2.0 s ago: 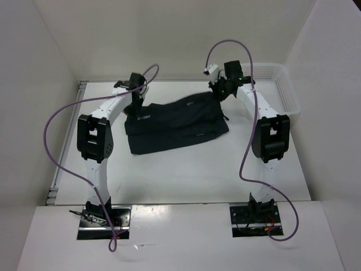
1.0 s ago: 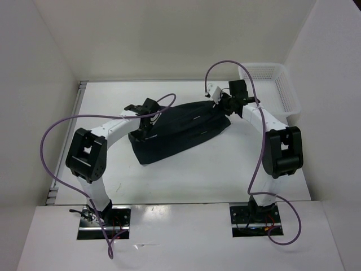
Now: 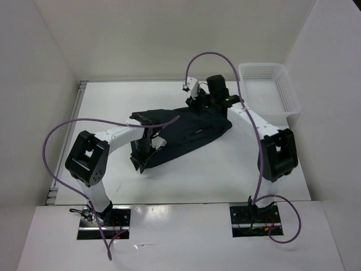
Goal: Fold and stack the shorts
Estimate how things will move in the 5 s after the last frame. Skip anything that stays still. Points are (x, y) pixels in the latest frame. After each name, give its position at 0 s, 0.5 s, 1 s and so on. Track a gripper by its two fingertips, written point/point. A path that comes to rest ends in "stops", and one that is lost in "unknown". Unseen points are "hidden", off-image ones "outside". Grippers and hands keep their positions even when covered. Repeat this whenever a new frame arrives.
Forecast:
dark shorts: (178, 134) (176, 135) (175, 137) (175, 139) (175, 139) (178, 139) (179, 139) (181, 138) (191, 135) (206, 130) (211, 129)
robot's left gripper: (138, 170)/(142, 172) (137, 141)/(142, 143) (144, 138)/(148, 140) (143, 140)/(148, 142) (142, 140)/(146, 142) (139, 143)/(144, 145) (137, 154)/(143, 157) (134, 153)/(139, 156) (150, 120)/(157, 123) (161, 130)/(167, 134) (173, 129)/(179, 133)
robot's right gripper: (190, 109)/(193, 103) (185, 122)/(185, 122) (189, 134)/(189, 134) (198, 147)/(198, 147) (202, 152)/(202, 152) (215, 116)/(228, 112) (219, 127)/(231, 124) (223, 127)/(223, 127) (231, 117)/(231, 117) (252, 105)/(252, 105) (233, 106)/(233, 106)

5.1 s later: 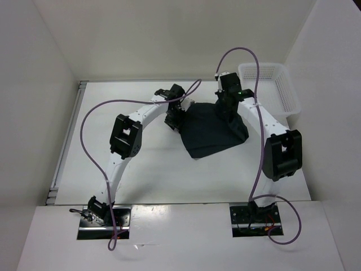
dark shorts: (213, 129) (200, 128) (192, 128) (183, 126) (181, 123) (180, 123) (180, 123) (180, 123) (180, 123) (181, 124) (181, 126)
robot's left gripper: (175, 130)/(181, 133) (179, 131)/(179, 131) (172, 128)/(172, 128) (163, 125)/(163, 125) (140, 118)/(148, 120) (139, 104)/(147, 106) (150, 118)/(158, 120) (156, 120)/(164, 122) (154, 119)/(161, 121) (151, 113)/(158, 115) (149, 115)/(157, 117)
robot's right gripper: (227, 107)/(227, 107) (202, 106)/(202, 106) (189, 103)/(189, 103) (173, 113)/(174, 112) (135, 121)/(142, 113) (175, 131)/(178, 127) (164, 133)/(169, 127) (161, 129)/(165, 124) (164, 127)/(164, 127) (165, 125)/(165, 125) (160, 141)/(161, 139)

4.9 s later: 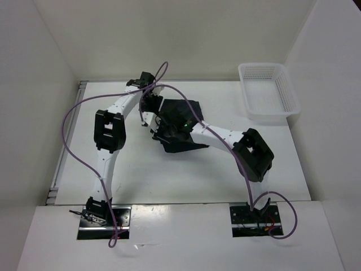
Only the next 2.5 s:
robot's left gripper: (149, 115)/(157, 117) (145, 118)/(154, 120) (142, 103)/(153, 106) (158, 119)/(162, 121) (152, 115)/(160, 118) (122, 100)/(138, 103)
robot's right gripper: (159, 137)/(159, 137) (153, 148)/(155, 138) (180, 132)/(185, 125) (197, 148)/(204, 142) (195, 147)/(203, 140) (238, 105)/(256, 102)

